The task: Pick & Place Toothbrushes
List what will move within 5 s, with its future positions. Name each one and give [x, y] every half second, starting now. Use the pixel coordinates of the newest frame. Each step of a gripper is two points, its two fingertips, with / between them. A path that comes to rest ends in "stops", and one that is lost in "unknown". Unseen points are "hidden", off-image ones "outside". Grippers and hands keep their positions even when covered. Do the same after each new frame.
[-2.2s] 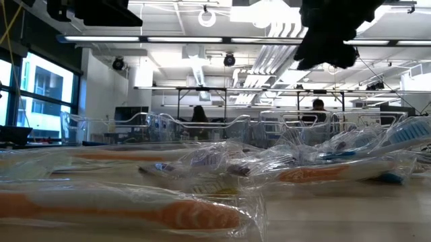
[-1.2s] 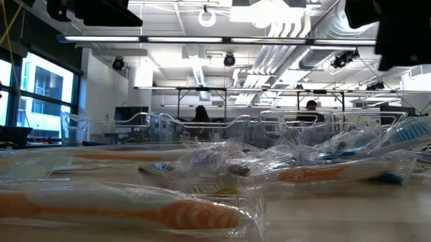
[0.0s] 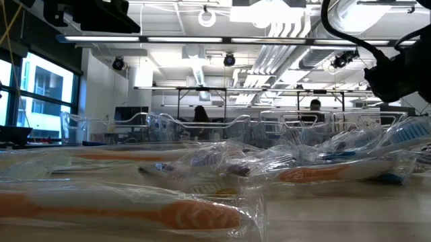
wrapped purple toothbrush: hidden hidden [394, 114] [358, 91] [297, 53] [270, 52] [248, 47] [235, 45] [224, 46] [216, 47] [217, 48]
robot's left gripper: [139, 31]/[132, 31] [139, 31]/[132, 32] [142, 24]/[136, 24] [149, 10]/[144, 9] [153, 33]/[152, 32] [161, 60]/[161, 59] [163, 60]/[164, 59] [173, 42]/[173, 38] [194, 40]/[193, 33] [204, 42]/[202, 33] [222, 29]/[220, 19]
robot's right gripper: outside outside outside [368, 73]/[370, 76] [291, 52]/[292, 55] [270, 61]/[271, 62] [252, 60]/[253, 62] [216, 58]/[217, 59] stops

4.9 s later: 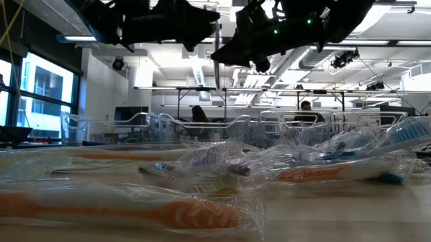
wrapped purple toothbrush: [217, 48] [217, 48] [217, 48] [213, 49] [191, 60] [155, 76] [120, 93] [117, 121] [116, 127] hidden hidden
robot's left gripper: [219, 26]/[217, 16] [223, 33]/[223, 25] [223, 31]/[223, 29] [223, 30]/[223, 29] [202, 49]/[202, 48] [162, 52]/[162, 52] [133, 90]/[133, 90] [132, 118]/[132, 118] [130, 124]/[130, 124] [129, 123]/[132, 124] [144, 104]/[146, 103]
robot's right gripper: [213, 56]/[214, 58] [213, 56]/[214, 57] [213, 56]/[214, 57] [212, 52]/[217, 57] [245, 51]/[249, 58] [264, 71]/[264, 71] [262, 84]/[262, 84] [256, 96]/[256, 96] stops

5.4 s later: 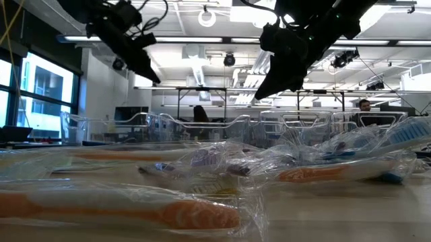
robot's left gripper: [158, 81]/[158, 82] [150, 72]/[150, 72] [137, 65]/[137, 65] [128, 69]/[128, 69] [136, 97]/[126, 98] [129, 118]/[118, 118] [123, 140]/[111, 141] [127, 146]/[105, 144] [123, 150]/[101, 152] [116, 165]/[96, 166] [115, 166]/[96, 167]

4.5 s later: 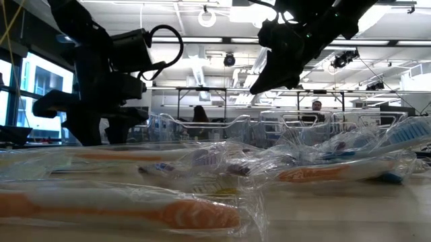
wrapped green toothbrush: hidden hidden hidden hidden hidden hidden hidden hidden [155, 80] [179, 45] [192, 64]
robot's left gripper: [116, 165]/[96, 166] [115, 166]/[96, 167] [115, 166]/[99, 167] [116, 165]/[108, 166] [113, 165]/[110, 165] [113, 165]/[110, 165] [115, 150]/[113, 150] [124, 130]/[122, 131] [148, 80]/[147, 80] [168, 50]/[168, 50] [190, 69]/[190, 69]
robot's right gripper: [252, 91]/[252, 92] [252, 91]/[252, 92] [252, 91]/[252, 92] [252, 91]/[252, 92] [252, 91]/[252, 92] [252, 92]/[252, 92] [252, 92]/[252, 92] [253, 92]/[253, 92] [254, 93]/[254, 93] [253, 92]/[253, 92] [257, 54]/[257, 54]

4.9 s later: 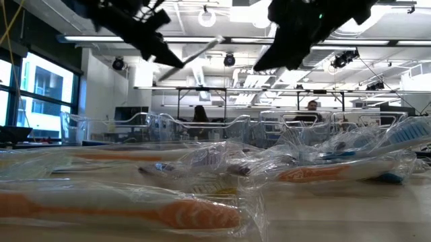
wrapped green toothbrush: [191, 58] [196, 84] [202, 110] [205, 129] hidden hidden hidden hidden hidden hidden hidden
robot's left gripper: [184, 66]/[184, 66] [200, 92]/[200, 92] [199, 115]/[199, 115] [197, 128]/[198, 128] [195, 129]/[196, 130] [196, 126]/[197, 127] [202, 122]/[202, 124] [196, 105]/[196, 108] [175, 69]/[174, 73] [152, 33]/[150, 37] [142, 23]/[137, 25]
robot's right gripper: [256, 66]/[256, 67] [266, 45]/[266, 45] [269, 52]/[269, 52] [269, 52]/[269, 52] [270, 52]/[270, 52] [270, 53]/[270, 53] [271, 54]/[271, 54] [270, 54]/[270, 54] [269, 54]/[269, 54] [266, 50]/[266, 50] [271, 53]/[271, 53]

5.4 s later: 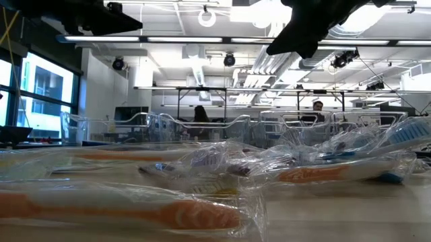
robot's left gripper: [141, 26]/[136, 27] [128, 34]/[119, 34] [120, 35]/[116, 34] [127, 45]/[126, 45] [134, 40]/[134, 40] [120, 36]/[120, 36] [97, 57]/[97, 57] [58, 73]/[58, 73] [58, 95]/[52, 93] [45, 118]/[25, 114] [19, 153]/outside

